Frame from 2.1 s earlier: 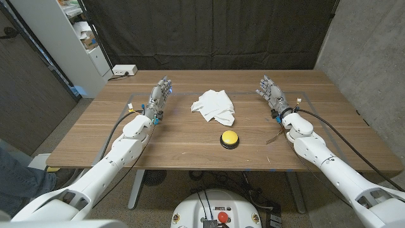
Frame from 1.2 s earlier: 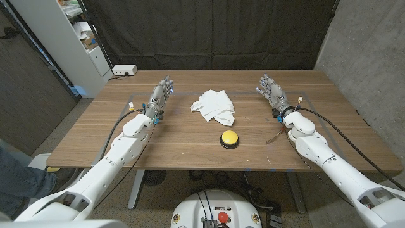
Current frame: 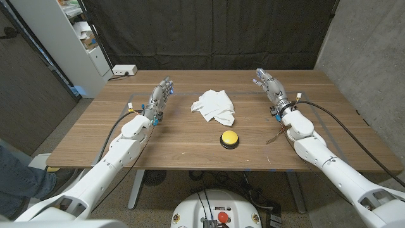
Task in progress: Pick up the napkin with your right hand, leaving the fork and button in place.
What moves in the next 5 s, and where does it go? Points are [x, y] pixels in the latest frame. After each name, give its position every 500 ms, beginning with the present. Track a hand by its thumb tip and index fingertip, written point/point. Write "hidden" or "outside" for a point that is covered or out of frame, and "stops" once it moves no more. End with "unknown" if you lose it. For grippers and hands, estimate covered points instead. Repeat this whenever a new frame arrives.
right robot hand: [253, 80]/[258, 69] [250, 77]/[253, 65] [248, 75]/[250, 64] [245, 74]/[246, 63] [241, 73]/[242, 64] [238, 74]/[239, 65] [235, 76]/[236, 65] [232, 79]/[233, 66] [227, 81]/[229, 67] [223, 83]/[226, 68] [220, 86]/[222, 69]

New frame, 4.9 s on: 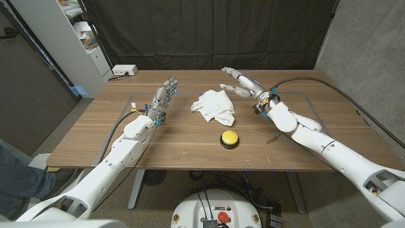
right robot hand: [220, 85]/[223, 69] [217, 88]/[220, 70] [214, 90]/[217, 71] [212, 91]/[215, 71] [210, 91]/[212, 72] [207, 91]/[210, 73] [205, 92]/[207, 74] [204, 94]/[205, 76] [202, 96]/[203, 79] [203, 98]/[202, 81] [205, 101]/[204, 84]

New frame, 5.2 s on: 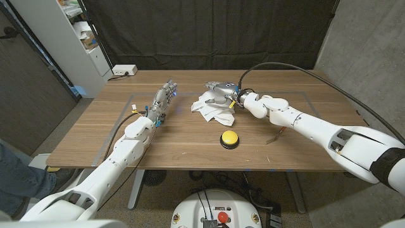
right robot hand: [206, 101]/[205, 85] [209, 105]/[207, 90] [211, 109]/[208, 95] [212, 110]/[208, 97] [212, 111]/[208, 99] [212, 111]/[208, 100] [211, 110]/[207, 102] [211, 108]/[206, 103] [210, 107]/[206, 103] [208, 102]/[204, 99] [207, 98]/[203, 95]

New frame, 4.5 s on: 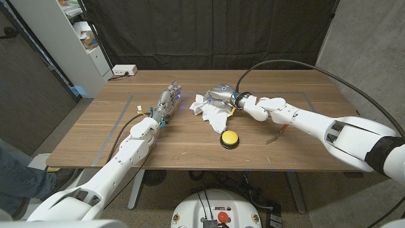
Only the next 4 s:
white napkin: [213, 110] [212, 108] [211, 105] [211, 102] [211, 101] [210, 101] [210, 96] [209, 88] [209, 81]
right robot hand: [208, 102]/[204, 99] [207, 98]/[203, 95] [206, 94]/[202, 91] [205, 89]/[201, 86] [204, 83]/[200, 80] [204, 76]/[199, 74] [203, 69]/[198, 66] [201, 60]/[197, 57] [201, 54]/[196, 51]

